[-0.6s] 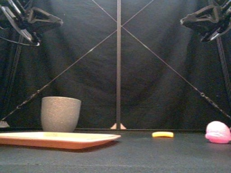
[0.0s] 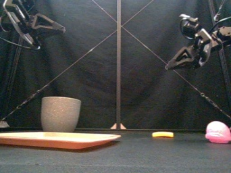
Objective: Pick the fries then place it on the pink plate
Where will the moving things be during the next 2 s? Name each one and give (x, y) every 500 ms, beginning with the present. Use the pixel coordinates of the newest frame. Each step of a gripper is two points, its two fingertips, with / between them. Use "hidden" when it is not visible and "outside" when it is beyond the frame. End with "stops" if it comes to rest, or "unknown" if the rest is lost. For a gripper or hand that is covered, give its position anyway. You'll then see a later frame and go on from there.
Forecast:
right gripper: (166, 67)/(167, 69) (163, 90)/(167, 95) (159, 105)/(163, 109) (158, 122)/(160, 123) (158, 137)/(158, 135)

